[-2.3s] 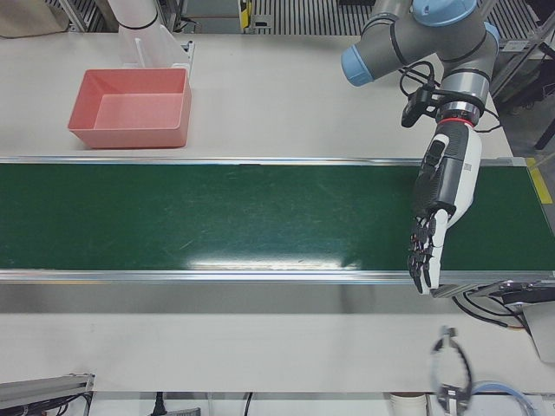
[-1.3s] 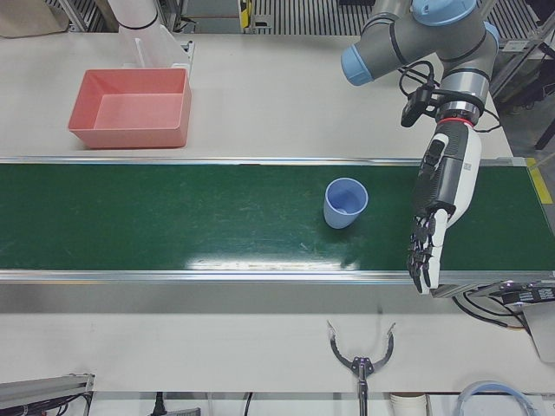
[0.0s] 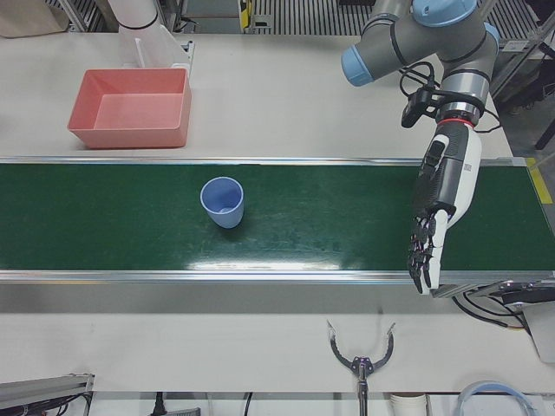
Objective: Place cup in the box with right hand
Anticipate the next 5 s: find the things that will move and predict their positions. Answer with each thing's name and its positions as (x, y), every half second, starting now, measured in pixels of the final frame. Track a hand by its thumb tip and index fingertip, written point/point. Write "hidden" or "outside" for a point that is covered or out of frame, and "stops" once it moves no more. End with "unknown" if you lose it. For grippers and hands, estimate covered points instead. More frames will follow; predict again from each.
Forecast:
blue plastic cup: (223, 202) (174, 202) (126, 202) (77, 202) (41, 206) (5, 210) hidden hidden hidden hidden hidden

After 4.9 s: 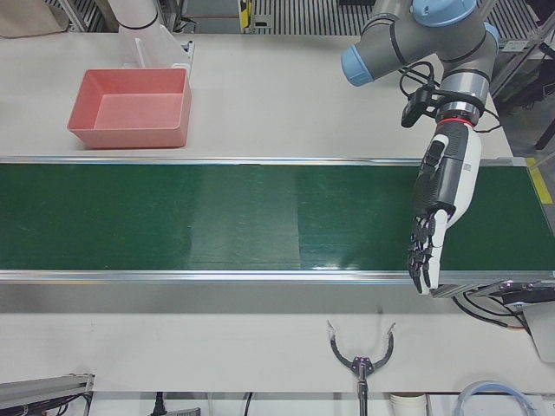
blue plastic cup: hidden hidden (30, 65) (76, 84) (89, 90) (119, 106) (142, 115) (142, 114) (142, 114) (141, 118) (140, 122)
left robot hand: outside outside (37, 55)/(53, 70) (82, 74)/(98, 90) (94, 79)/(114, 102) (84, 52)/(96, 93) (77, 32)/(82, 86) outside outside outside outside

